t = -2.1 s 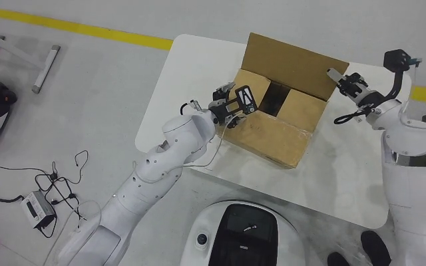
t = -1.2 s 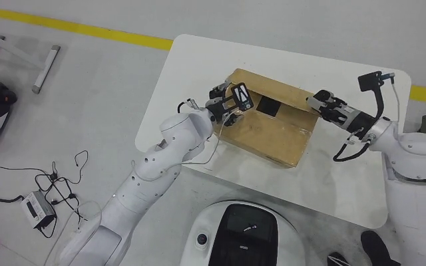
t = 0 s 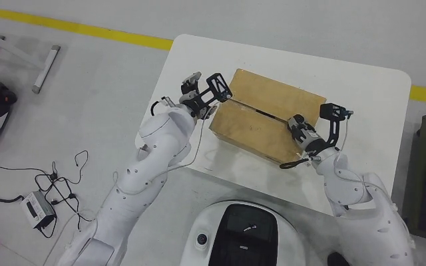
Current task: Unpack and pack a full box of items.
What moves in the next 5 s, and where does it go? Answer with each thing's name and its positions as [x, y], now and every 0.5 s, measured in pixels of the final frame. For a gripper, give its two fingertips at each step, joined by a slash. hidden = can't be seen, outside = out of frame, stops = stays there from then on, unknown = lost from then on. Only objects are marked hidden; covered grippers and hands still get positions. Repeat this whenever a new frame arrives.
brown cardboard box: [268, 117] [268, 117] [277, 120] [286, 122] [293, 124] stops
left gripper: [200, 73]/[216, 108] [184, 98]/[186, 112] [198, 108]/[202, 122] [213, 119]/[219, 133] [225, 124]/[233, 140] [228, 107]/[236, 134] [228, 100]/[236, 126] [227, 100]/[234, 117] [227, 88]/[230, 107] [232, 72]/[231, 98] [230, 75]/[228, 101]
right gripper: [290, 120]/[295, 116] [292, 120]/[297, 117] [297, 120]/[303, 117] [303, 119]/[308, 116] [308, 119]/[313, 115] [308, 118]/[313, 114] [305, 117]/[310, 113] [301, 117]/[306, 113] [297, 116]/[302, 113] [294, 117]/[299, 113] [293, 118]/[298, 114]

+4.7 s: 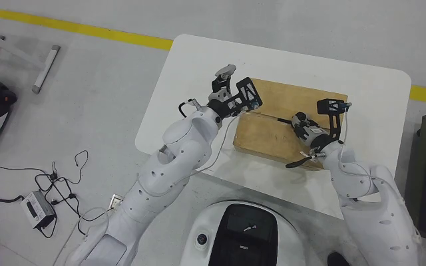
left gripper: [235, 66]/[234, 94] [226, 80]/[225, 105] [217, 94]/[216, 116] [220, 90]/[218, 111] [230, 93]/[226, 107] [244, 91]/[239, 108] [255, 88]/[249, 111] [250, 92]/[250, 112] [245, 95]/[251, 112] [243, 100]/[248, 110] [246, 103]/[248, 110]
right gripper: [293, 118]/[298, 114] [293, 118]/[298, 115] [292, 119]/[298, 116] [293, 120]/[298, 116] [291, 120]/[297, 117] [290, 121]/[296, 117] [290, 122]/[295, 118] [289, 121]/[295, 117] [289, 121]/[294, 117] [289, 121]/[294, 117] [282, 117]/[290, 115]

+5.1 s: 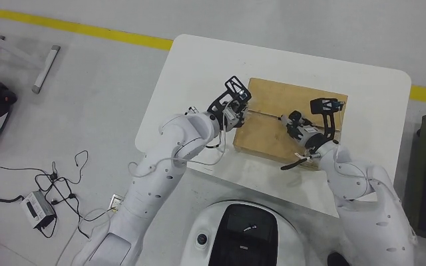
left gripper: [246, 103]/[248, 110] [250, 104]/[254, 111] [262, 100]/[272, 114] [274, 96]/[290, 116] [265, 98]/[273, 112] [255, 101]/[257, 107] [251, 99]/[249, 102] [258, 91]/[253, 97] [275, 110]/[269, 114] [256, 88]/[247, 101] [258, 99]/[255, 106]
right gripper: [281, 116]/[290, 115] [298, 110]/[307, 112] [304, 114]/[311, 114] [310, 118]/[315, 116] [309, 118]/[314, 116] [307, 118]/[313, 116] [305, 119]/[310, 116] [301, 119]/[306, 117] stops

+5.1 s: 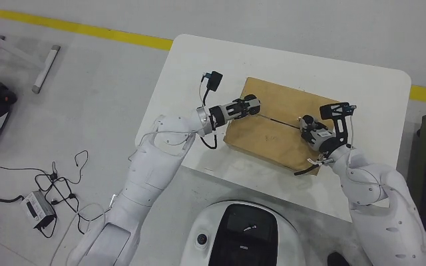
left gripper: [259, 102]/[258, 108] [255, 84]/[255, 91] [254, 98]/[254, 104] [255, 107]/[255, 113] [261, 112]/[261, 117] [272, 118]/[272, 123] [279, 115]/[279, 120] [243, 84]/[240, 88] [208, 77]/[205, 81] [194, 74]/[192, 78] [194, 74]/[192, 78]
right gripper: [301, 119]/[306, 116] [301, 118]/[306, 116] [301, 118]/[307, 115] [309, 112]/[314, 109] [325, 104]/[331, 101] [339, 106]/[345, 102] [351, 102]/[357, 98] [317, 101]/[322, 98] [266, 107]/[271, 104] [260, 112]/[265, 109] outside

